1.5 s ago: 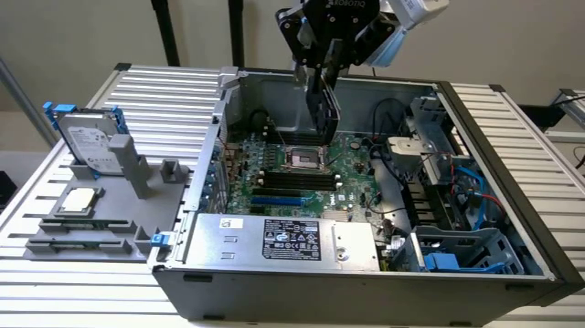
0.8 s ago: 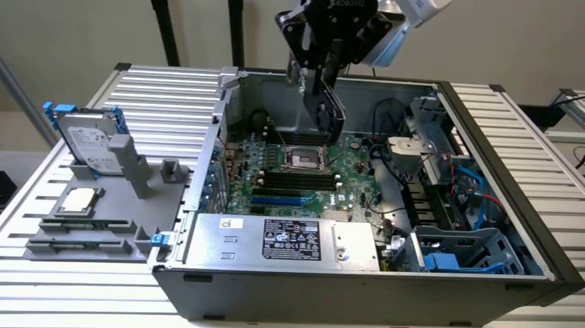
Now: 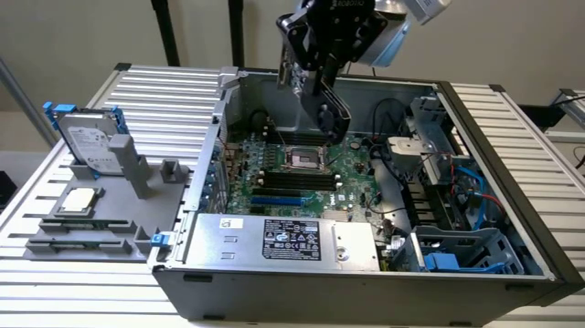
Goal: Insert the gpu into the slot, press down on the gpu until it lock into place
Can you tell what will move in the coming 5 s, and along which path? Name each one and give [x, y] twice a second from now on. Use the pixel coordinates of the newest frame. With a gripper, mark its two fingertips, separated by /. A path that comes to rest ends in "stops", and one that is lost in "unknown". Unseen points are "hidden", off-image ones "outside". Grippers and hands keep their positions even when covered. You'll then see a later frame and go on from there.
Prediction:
gripper: [322, 87]/[312, 89] [321, 87]/[311, 90] [320, 85]/[311, 89] [318, 84]/[310, 87] stops

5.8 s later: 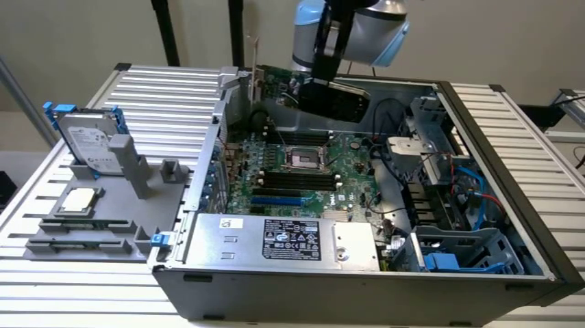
graphics card with black fan: [311, 93] [310, 97] [310, 101] [309, 104] [308, 109] [306, 114] [303, 121] [302, 127] [302, 133] [301, 139] [301, 146]
gripper: [318, 84]/[317, 91] [317, 86]/[316, 93] [317, 89]/[317, 96] [315, 94]/[315, 101] [314, 99]/[314, 107] [312, 104]/[312, 112] [310, 110]/[310, 117] [309, 116]/[308, 123] [309, 122]/[309, 130] [309, 131]/[308, 139] [308, 137]/[308, 145]

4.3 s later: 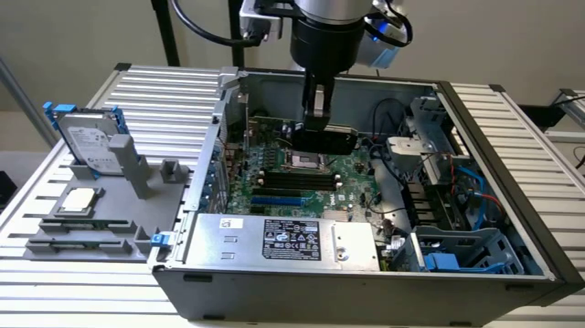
graphics card with black fan: [302, 137] [301, 143] [300, 149] [299, 156] [298, 162] [298, 165] [297, 166] [296, 166] [294, 168] [290, 170] [286, 173]
gripper: [309, 128]/[309, 136] [308, 134]/[308, 142] [308, 140]/[307, 149] [307, 147]/[307, 155] [306, 153]/[306, 162] [306, 156]/[305, 165] [306, 156]/[305, 165] [306, 156]/[305, 165] [303, 158]/[303, 166] [300, 160]/[299, 169] [295, 164]/[294, 172]

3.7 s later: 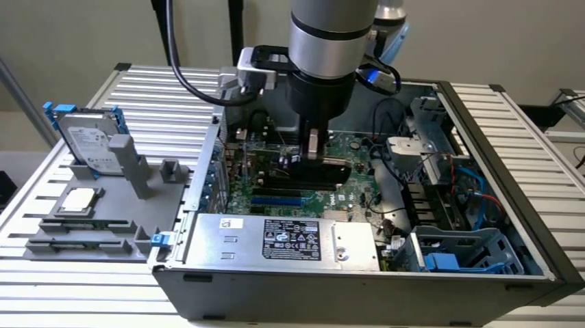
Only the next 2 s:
graphics card with black fan: [296, 166] [292, 169] [288, 171] [284, 174] [280, 177]
gripper: [305, 157]/[305, 165] [302, 159]/[301, 167] [299, 162]/[298, 170] [292, 165]/[292, 173] [289, 168]/[289, 176]

